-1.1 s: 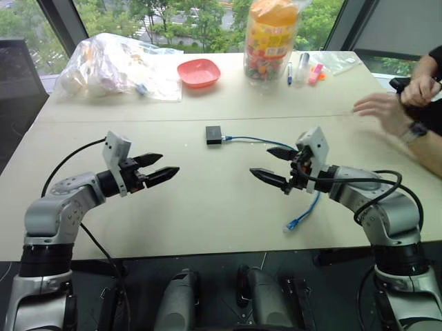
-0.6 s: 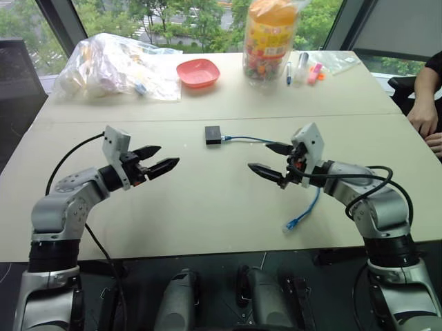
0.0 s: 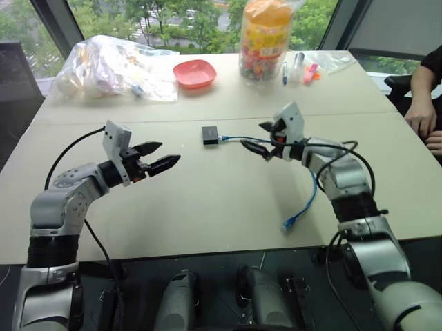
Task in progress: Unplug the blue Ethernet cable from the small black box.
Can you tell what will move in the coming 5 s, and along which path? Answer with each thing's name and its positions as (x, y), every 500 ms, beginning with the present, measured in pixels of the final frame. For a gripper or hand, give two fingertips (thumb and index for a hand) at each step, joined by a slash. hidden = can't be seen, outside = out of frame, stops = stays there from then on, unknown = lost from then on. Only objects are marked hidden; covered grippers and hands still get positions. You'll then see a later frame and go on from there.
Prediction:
small black box: (209, 135) (209, 135) (210, 125) (211, 113) (211, 100) (213, 98) (209, 96) (207, 95) (211, 96) (209, 97) (202, 105)
blue Ethernet cable: (287, 164) (285, 164) (287, 159) (289, 153) (291, 147) (291, 147) (290, 144) (290, 142) (296, 142) (304, 141) (317, 148)
left gripper: (181, 156)/(163, 143) (175, 166)/(154, 154) (183, 147)/(165, 138) (197, 121)/(186, 114) (211, 94)/(207, 91) (218, 94)/(215, 91) (215, 90)/(212, 87) (213, 86)/(210, 84) (216, 86)/(214, 84) (214, 88)/(212, 86) (206, 97)/(203, 95)
right gripper: (240, 141)/(258, 124) (219, 147)/(227, 131) (221, 136)/(226, 125) (226, 122)/(230, 115) (232, 108)/(234, 104) (233, 109)/(235, 105) (231, 104)/(233, 100) (228, 100)/(231, 97) (225, 99)/(227, 96) (225, 97)/(227, 94) (255, 102)/(257, 99)
human hand on the left: (432, 131)/(423, 138) (430, 129)/(423, 137) (428, 128)/(423, 136) (427, 126)/(422, 134) (425, 124)/(421, 132) (430, 126)/(424, 134) (434, 126)/(426, 134) stops

